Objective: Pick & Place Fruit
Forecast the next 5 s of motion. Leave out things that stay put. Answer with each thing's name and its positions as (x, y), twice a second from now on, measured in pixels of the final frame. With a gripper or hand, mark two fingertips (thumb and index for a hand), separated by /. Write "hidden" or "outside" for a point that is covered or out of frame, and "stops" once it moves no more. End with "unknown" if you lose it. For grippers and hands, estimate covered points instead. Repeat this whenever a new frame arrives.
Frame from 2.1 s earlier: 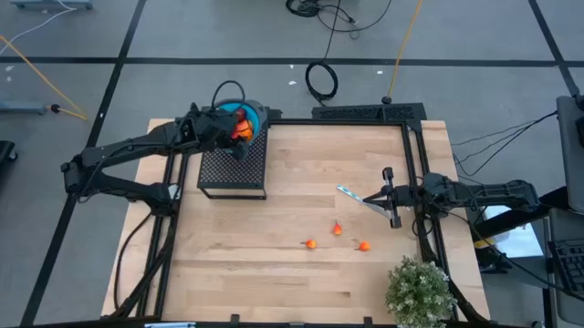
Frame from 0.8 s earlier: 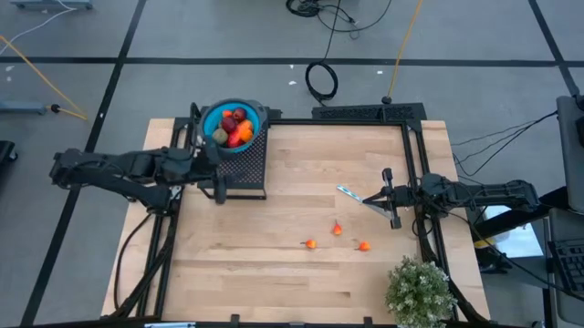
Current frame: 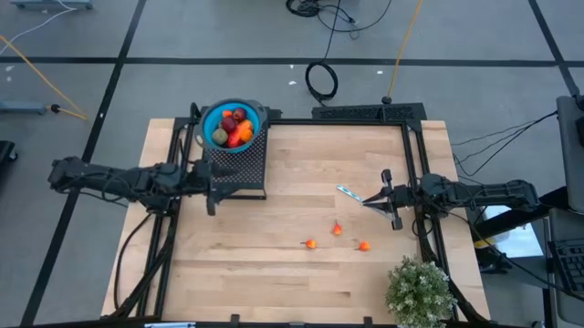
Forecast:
robot's left gripper: (239, 172)/(241, 187) (234, 182)/(234, 197) (230, 186)/(230, 201) (231, 190)/(229, 206) stops
robot's right gripper: (363, 205)/(363, 203) (361, 210)/(360, 205) (358, 216)/(357, 211) (353, 231)/(351, 226) (341, 241)/(338, 233) (341, 241)/(334, 227) (341, 238)/(334, 224) (343, 235)/(334, 222) (341, 235)/(332, 224) (340, 230)/(334, 222) (338, 227)/(334, 223)

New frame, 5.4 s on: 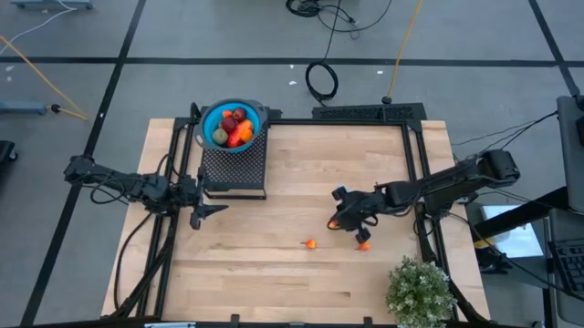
small orange-red pear: (334, 223) (338, 241) (345, 241) (345, 241) (339, 239) (334, 236) (329, 231) (323, 223) (318, 214) (312, 214) (308, 215)
robot's left gripper: (230, 191)/(229, 207) (230, 191)/(228, 207) (230, 193)/(228, 209) (230, 193)/(228, 209) (230, 193)/(228, 209) (230, 193)/(228, 209) (230, 193)/(228, 209) (230, 193)/(228, 209) (230, 191)/(227, 206) (239, 191)/(236, 206) (256, 196)/(254, 211)
robot's right gripper: (333, 225)/(330, 220) (338, 244)/(334, 240) (348, 246)/(342, 242) (347, 246)/(342, 243) (340, 244)/(335, 240) (336, 241)/(332, 237) (332, 237)/(328, 232) (324, 227)/(321, 222) (318, 213)/(317, 208) (308, 216)/(308, 211) (306, 217)/(306, 211)

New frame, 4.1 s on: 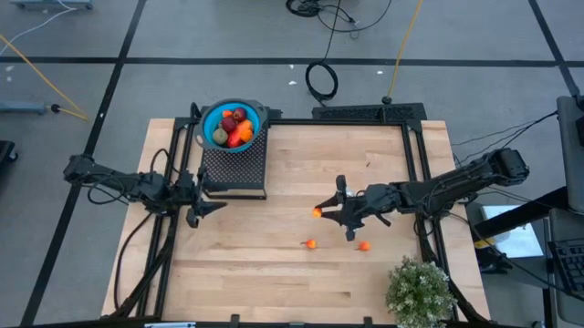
robot's left gripper: (230, 190)/(227, 205) (242, 192)/(240, 207) (261, 197)/(260, 212) (287, 213)/(286, 230) (300, 209)/(301, 225) (304, 206)/(307, 222) (304, 202)/(308, 217) (305, 200)/(308, 214) (314, 202)/(318, 217) stops

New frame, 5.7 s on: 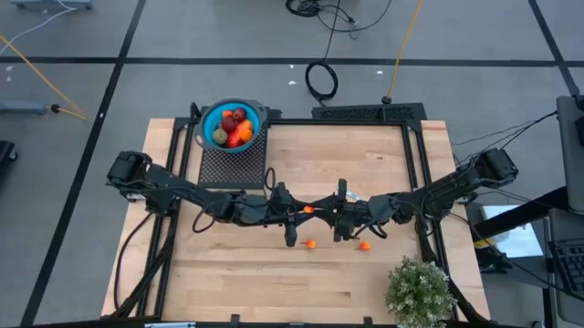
small orange-red pear: (309, 210) (291, 191) (274, 173) (253, 149) (237, 128) hidden hidden hidden hidden (229, 131) (229, 131)
robot's left gripper: (315, 207)/(317, 212) (310, 202)/(312, 207) (287, 179)/(290, 184) (253, 144)/(258, 147) (236, 122)/(240, 125) (232, 126)/(236, 129) (235, 131)/(239, 133) (231, 127)/(241, 133) (228, 123)/(240, 130) (223, 126)/(232, 137) (230, 141)/(236, 154)
robot's right gripper: (308, 211)/(308, 206) (310, 208)/(311, 197) (315, 206)/(315, 199) (322, 217)/(322, 217) (336, 217)/(336, 217) (342, 215)/(342, 215) stops

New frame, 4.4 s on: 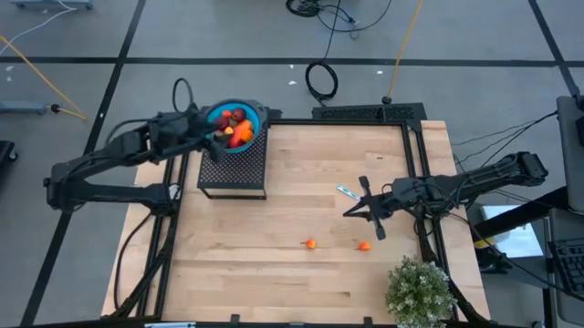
human hand: outside outside outside (32, 147)/(36, 155) (77, 100)/(78, 109) (122, 53)/(120, 63) (149, 26)/(145, 36) outside outside outside outside
robot's left gripper: (224, 124)/(233, 134) (228, 139)/(234, 152) (228, 149)/(232, 162) (227, 163)/(228, 168) (225, 170)/(226, 173) (220, 173)/(221, 175) (216, 173)/(216, 176) stops
robot's right gripper: (343, 215)/(343, 215) (344, 213)/(344, 213) (344, 209)/(344, 209) (346, 204)/(346, 204) (346, 204)/(346, 204) (346, 205)/(346, 204) (351, 206)/(351, 205) (357, 202)/(357, 196) (357, 203)/(359, 194) (357, 198)/(360, 189) (361, 201)/(364, 193)

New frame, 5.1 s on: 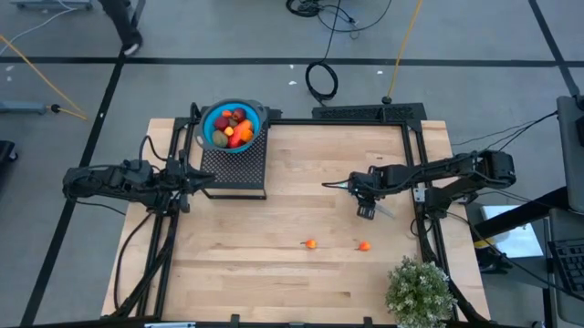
knife with blue patterned handle: (367, 201) (366, 203) (365, 204) (365, 205) (365, 205) (362, 205) (359, 204) (352, 201) (346, 196) (340, 190) (331, 192)
human hand: outside outside outside (7, 17)/(2, 28) outside outside (66, 261)/(58, 272) (57, 312)/(47, 318) outside outside outside
robot's left gripper: (216, 177)/(216, 179) (216, 176)/(216, 179) (216, 176)/(216, 179) (216, 176)/(216, 179) (216, 176)/(216, 179) (216, 178)/(216, 180) (216, 178)/(217, 180) (217, 179)/(217, 182) (233, 184)/(233, 186) (246, 192)/(246, 194) (266, 198)/(266, 201)
robot's right gripper: (361, 201)/(364, 193) (359, 204)/(361, 195) (360, 204)/(362, 195) (360, 207)/(361, 198) (360, 207)/(362, 200) (359, 204)/(359, 203) (353, 204)/(353, 204) (345, 202)/(345, 201) (341, 196)/(341, 196) (337, 191)/(337, 190) (327, 193)/(327, 193)

